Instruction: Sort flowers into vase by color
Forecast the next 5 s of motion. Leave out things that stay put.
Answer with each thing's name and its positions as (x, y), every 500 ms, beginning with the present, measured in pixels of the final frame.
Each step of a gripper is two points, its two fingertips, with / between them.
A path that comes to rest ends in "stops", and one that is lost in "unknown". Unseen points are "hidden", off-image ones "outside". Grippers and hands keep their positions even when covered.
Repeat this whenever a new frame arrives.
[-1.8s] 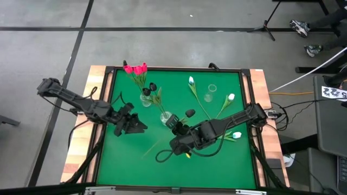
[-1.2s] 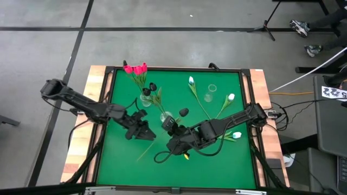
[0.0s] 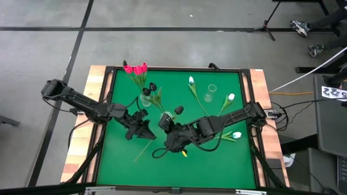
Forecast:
black tulip: (159, 133) (160, 133) (162, 123) (158, 110) (155, 106) (165, 109) (159, 107) (163, 109) (164, 107) (166, 107) (161, 107)
robot's left gripper: (156, 138)/(155, 139) (156, 138)/(156, 138) (158, 134)/(158, 134) (157, 119)/(157, 119) (156, 107)/(156, 107) (168, 109)/(168, 109) (163, 109)/(163, 109) (166, 111)/(166, 111) (168, 111)/(168, 111) (168, 113)/(168, 113) (167, 116)/(168, 118)
robot's right gripper: (163, 128)/(162, 127) (163, 131)/(161, 129) (163, 131)/(159, 124) (176, 133)/(177, 127) (180, 130)/(183, 122) stops

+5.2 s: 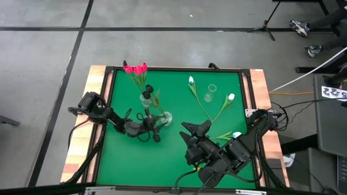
black tulip: (157, 107) (156, 116) (156, 118) (157, 119) (157, 119) (157, 119) (157, 119) (157, 119) (157, 119) (157, 116) (157, 112)
white tulip: (198, 96) (198, 96) (198, 96) (198, 96) (198, 96) (198, 96) (198, 96) (197, 99) (190, 105) (189, 95) (191, 79)
robot's left gripper: (166, 117)/(168, 122) (163, 114)/(167, 123) (154, 116)/(157, 125) (150, 117)/(153, 125) (150, 127)/(152, 134) (150, 129)/(152, 135) (150, 129)/(152, 135) (150, 129)/(152, 135) (150, 129)/(152, 135) (153, 129)/(154, 134) (158, 119)/(156, 126)
robot's right gripper: (181, 133)/(183, 124) (181, 131)/(183, 123) (187, 118)/(190, 108) (198, 112)/(200, 103) (198, 114)/(201, 107) (199, 113)/(201, 106) (199, 110)/(202, 103) (199, 110)/(201, 107) (195, 113)/(195, 113) (192, 106)/(192, 106) (196, 92)/(196, 92)

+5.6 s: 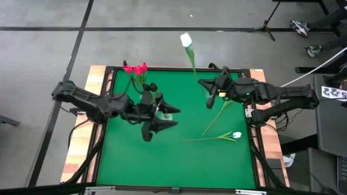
white tulip: (193, 61) (195, 63) (198, 66) (200, 68) (198, 69) (197, 61) (192, 50) (195, 52) (207, 53) (210, 56) (211, 57)
robot's left gripper: (179, 110)/(176, 122) (197, 88)/(199, 97) (201, 77)/(204, 84) (202, 74)/(205, 82) (204, 78)/(205, 83) (204, 79)/(204, 79) (202, 66)/(202, 66) (203, 67)/(203, 67) (212, 66)/(212, 66) (216, 69)/(216, 69) (216, 68)/(216, 68)
robot's right gripper: (198, 81)/(198, 81) (204, 76)/(204, 76) (206, 79)/(206, 79) (202, 82)/(202, 82) (200, 84)/(200, 84) (200, 87)/(200, 85) (206, 85)/(207, 81) (228, 78)/(231, 76) (235, 75)/(238, 73) (240, 74)/(243, 72) (240, 75)/(243, 73)

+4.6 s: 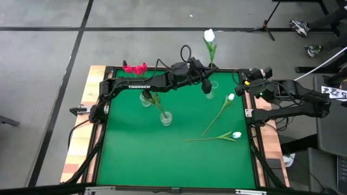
white tulip: (211, 57) (211, 57) (209, 53) (198, 43) (188, 39) (181, 38) (177, 37) (177, 38) (178, 41) (164, 35) (138, 35)
robot's left gripper: (216, 69)/(216, 69) (217, 69)/(217, 69) (214, 71)/(214, 71) (204, 63)/(204, 63) (192, 61)/(192, 61) (185, 59)/(185, 59) (182, 58)/(182, 58) (182, 59)/(182, 59) (182, 61)/(182, 61) (177, 59)/(177, 59) (150, 55)/(150, 55)
robot's right gripper: (240, 75)/(243, 73) (239, 75)/(242, 73) (238, 77)/(241, 75) (237, 78)/(240, 76) (237, 77)/(240, 75) (237, 77)/(240, 75) (237, 78)/(239, 75) (235, 78)/(238, 76) (234, 79)/(237, 76) (228, 76)/(230, 73) (227, 73)/(229, 70)

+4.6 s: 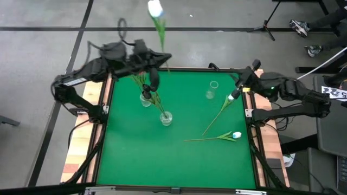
white tulip: (161, 34) (132, 36) (135, 45) (156, 36) (177, 35) (190, 41) (195, 48) (193, 49) (195, 48) (195, 50) (194, 53)
robot's left gripper: (172, 56)/(172, 56) (148, 56)/(148, 56) (152, 64)/(152, 64) (162, 49)/(162, 49) (194, 49)/(194, 49) (199, 60)/(199, 60) (199, 67)/(199, 67) stops
robot's right gripper: (227, 73)/(229, 70) (228, 75)/(229, 71) (226, 76)/(228, 72) (223, 72)/(225, 68) (224, 70)/(226, 66) (208, 66)/(211, 60) (200, 59)/(203, 49) (194, 66)/(195, 56) (194, 63)/(196, 54) (192, 63)/(192, 58) (191, 62)/(191, 62)

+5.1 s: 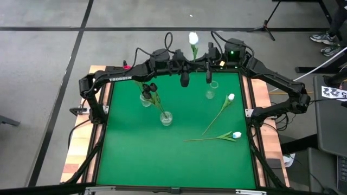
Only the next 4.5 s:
white tulip: (195, 54) (207, 43) (217, 41) (220, 49) (224, 56) (223, 63) (220, 69) (218, 71) (213, 82) (209, 89)
robot's left gripper: (199, 66)/(199, 67) (192, 63)/(194, 69) (177, 53)/(179, 61) (145, 46)/(146, 54) (130, 41)/(133, 49) (132, 44)/(135, 51) (133, 44)/(135, 52) stops
robot's right gripper: (191, 62)/(191, 62) (200, 53)/(200, 53) (211, 49)/(211, 49) (215, 55)/(215, 55) (218, 63)/(218, 63) (216, 69)/(216, 69) (214, 76)/(214, 76) (212, 79)/(214, 76) (213, 84)/(214, 79) (219, 86)/(221, 80)

